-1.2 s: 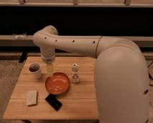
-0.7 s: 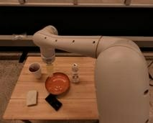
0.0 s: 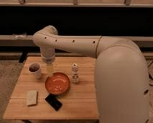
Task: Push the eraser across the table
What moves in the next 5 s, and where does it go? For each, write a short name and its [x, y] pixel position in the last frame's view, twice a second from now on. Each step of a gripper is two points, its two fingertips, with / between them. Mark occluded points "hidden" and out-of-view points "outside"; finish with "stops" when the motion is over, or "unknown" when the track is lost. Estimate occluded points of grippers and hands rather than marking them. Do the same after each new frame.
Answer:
robot's right gripper: [50, 77]/[47, 62] [50, 77]/[47, 62] [50, 77]/[47, 62] [46, 82]/[41, 67] [40, 93]/[34, 77] [37, 99]/[30, 85] [37, 100]/[30, 86] [37, 100]/[29, 87] [36, 99]/[30, 89] [34, 96]/[33, 94] [37, 96]/[37, 95]

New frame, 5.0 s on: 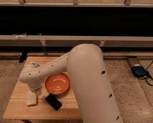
black eraser: [54, 102] [54, 102] [54, 102] [54, 102] [57, 104] [60, 105] [64, 108] [68, 110] [72, 111] [77, 112] [83, 112]
robot's right gripper: [37, 96]/[37, 95] [39, 97]/[38, 96] [41, 99]/[40, 98] [43, 100]/[43, 99] [46, 101]/[46, 100] [49, 103]/[49, 102] [53, 105]/[53, 104] [57, 108]/[57, 107] [60, 110]/[60, 109] [65, 111]/[65, 110] [71, 110]/[71, 109]

